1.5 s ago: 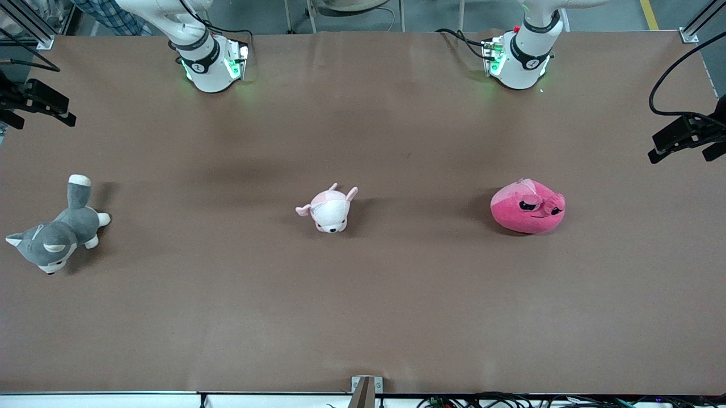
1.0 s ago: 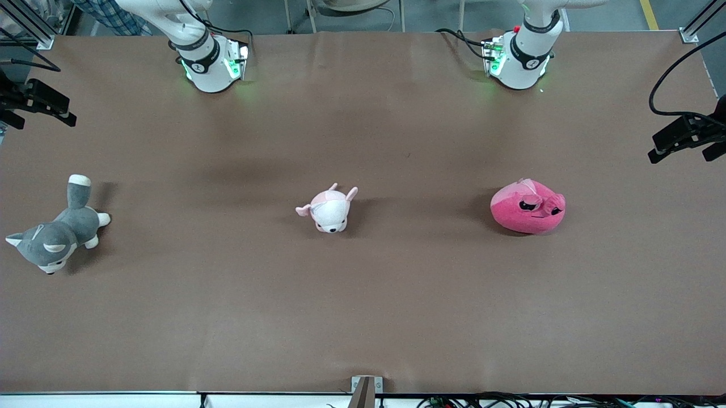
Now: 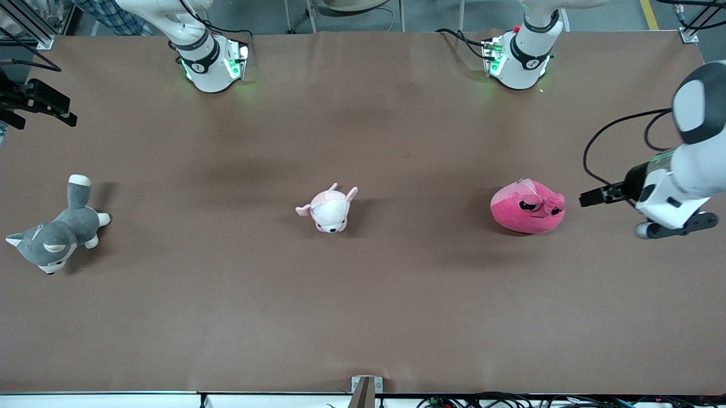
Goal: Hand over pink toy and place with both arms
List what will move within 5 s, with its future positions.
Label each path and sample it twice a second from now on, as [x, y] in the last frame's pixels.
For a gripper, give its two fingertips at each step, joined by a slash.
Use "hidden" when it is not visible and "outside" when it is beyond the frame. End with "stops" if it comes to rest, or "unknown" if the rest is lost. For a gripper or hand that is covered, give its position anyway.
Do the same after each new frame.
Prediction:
bright pink round plush toy: [528, 206] [528, 206] [528, 206] [528, 206] [529, 206] [539, 206] [493, 190] [429, 173] [363, 157] [343, 152] [343, 152]
robot's left gripper: [584, 202]/[621, 194] [554, 208]/[587, 200] [548, 205]/[579, 197] [551, 205]/[570, 200] [555, 205]/[560, 204] [555, 198]/[558, 197] [515, 172]/[518, 171] [422, 134]/[425, 133] [350, 131]/[353, 130] stops
robot's right gripper: [26, 125]/[74, 122] [26, 125]/[74, 122] [25, 125]/[73, 122] [18, 123]/[67, 121] [35, 143]/[80, 141] [57, 170]/[98, 171] [128, 153]/[158, 174] [221, 125]/[240, 158] [289, 99]/[306, 134] [297, 104]/[312, 138] [309, 114]/[322, 145]

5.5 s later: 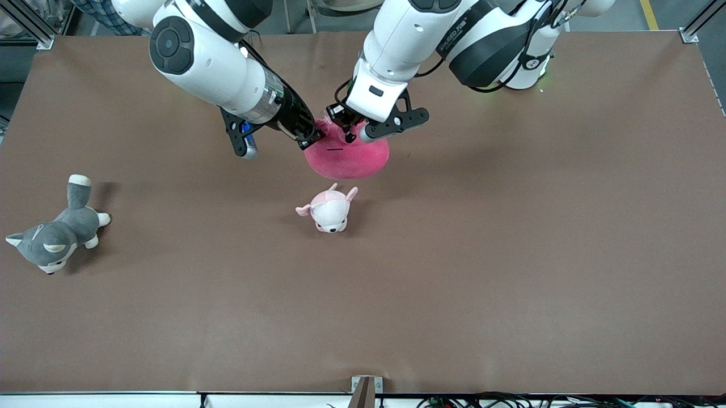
bright pink round plush toy: [347, 148] [308, 165] [268, 182] [227, 195] [207, 202] [203, 204] stops
robot's left gripper: [344, 128]/[348, 127] [343, 128]/[348, 127] [337, 129]/[369, 121] [408, 123]/[451, 115] [533, 110]/[582, 105] [609, 124]/[658, 121] [633, 126]/[682, 125] [637, 124]/[686, 121] stops
robot's right gripper: [318, 127]/[322, 136] [316, 132]/[318, 137] [251, 160]/[253, 164] [178, 188]/[180, 191] [178, 189]/[183, 197] [134, 199]/[155, 216] [64, 216]/[103, 218] [59, 217]/[107, 215] [60, 208]/[104, 208] [52, 187]/[97, 187] [42, 157]/[87, 157]

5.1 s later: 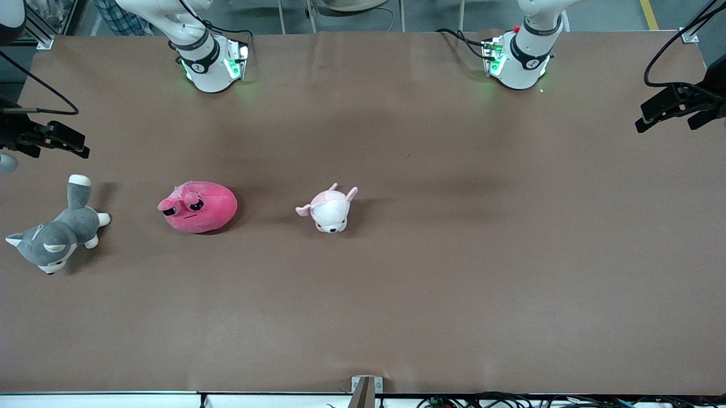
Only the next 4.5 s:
robot's left gripper: [639, 129]/[688, 125] [643, 129]/[691, 126] [641, 129]/[688, 126] [639, 128]/[686, 126] [639, 128]/[687, 126] [640, 129]/[687, 126] [639, 133]/[687, 131] [637, 136]/[685, 134] [640, 140]/[689, 139] [641, 144]/[692, 146]
robot's right gripper: [40, 154]/[86, 154] [29, 141]/[76, 141] [29, 137]/[76, 137] [31, 136]/[78, 136] [35, 136]/[81, 135] [37, 133]/[83, 132] stops

